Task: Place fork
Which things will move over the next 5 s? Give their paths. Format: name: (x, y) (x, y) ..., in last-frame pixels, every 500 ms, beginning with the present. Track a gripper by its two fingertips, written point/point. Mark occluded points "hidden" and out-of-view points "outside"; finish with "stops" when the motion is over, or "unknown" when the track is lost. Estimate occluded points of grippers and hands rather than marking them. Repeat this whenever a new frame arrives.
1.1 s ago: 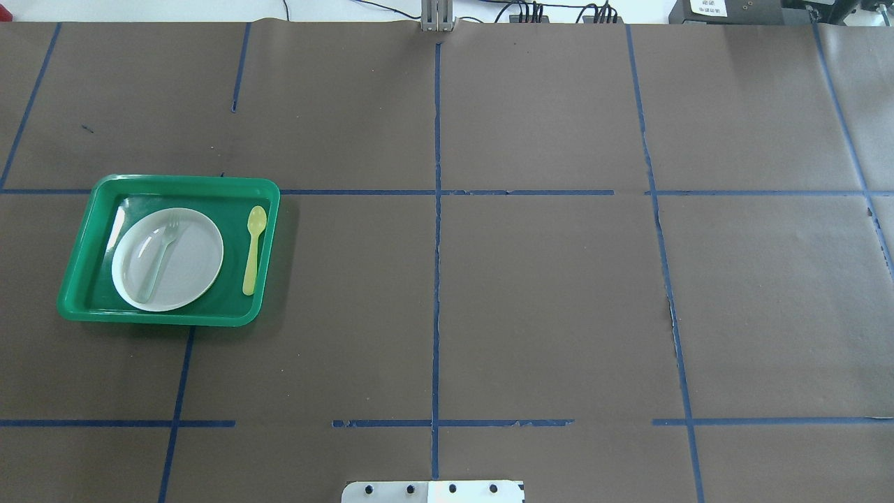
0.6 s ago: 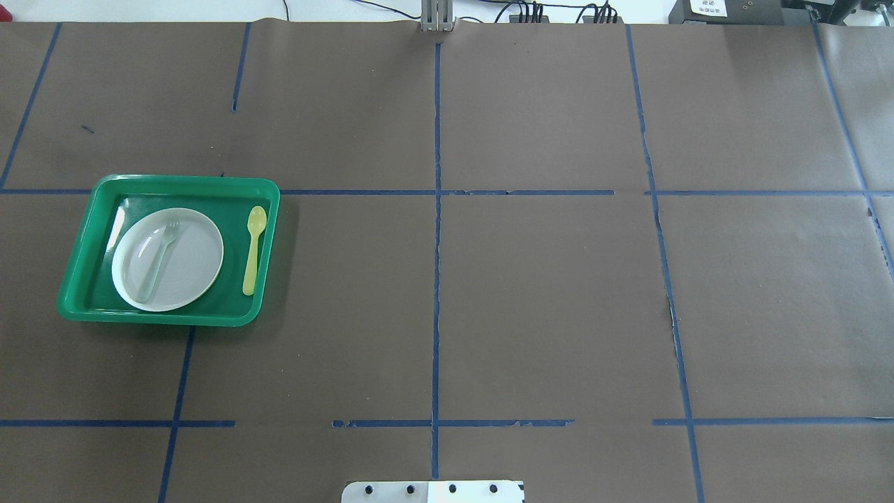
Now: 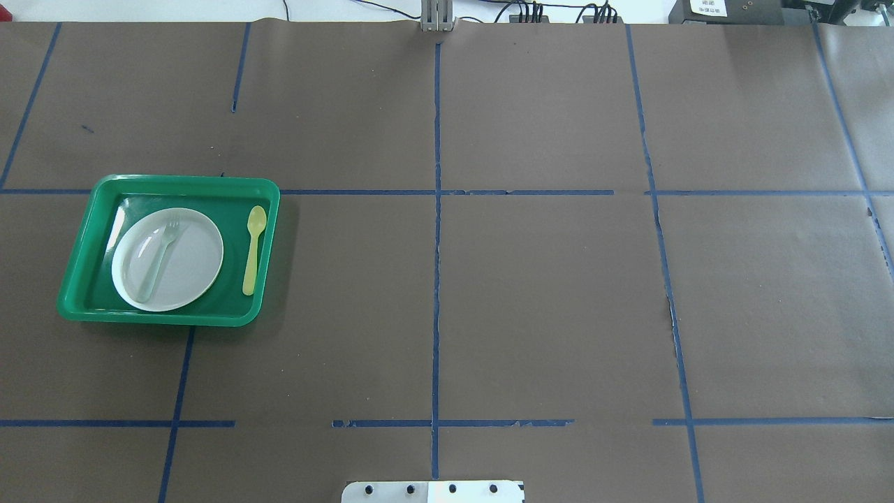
pale green plastic fork: (159, 260) (159, 260) (159, 260) (159, 260) (159, 260) (158, 259) (157, 259) (134, 250) (110, 242) (107, 240) (114, 241)
robot's left gripper: outside outside/(47, 182) (87, 218)/(140, 225) (137, 245)/(182, 251) (150, 252)/(181, 257) (157, 254)/(176, 257) (162, 253)/(170, 254) (132, 235)/(140, 237) (105, 232)/(113, 232) (94, 234)/(113, 235) (68, 223)/(118, 227)

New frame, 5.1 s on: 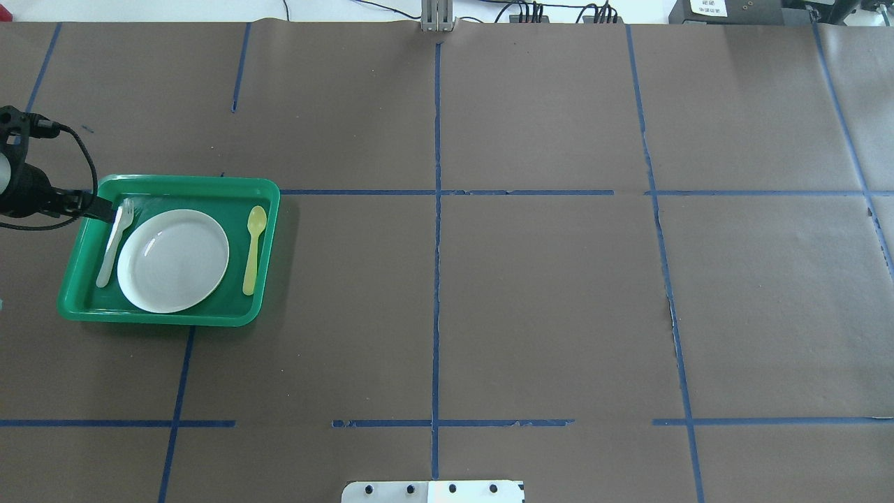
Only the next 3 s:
robot's left gripper: (59, 210)/(110, 216) outside/(27, 171) outside outside outside stops

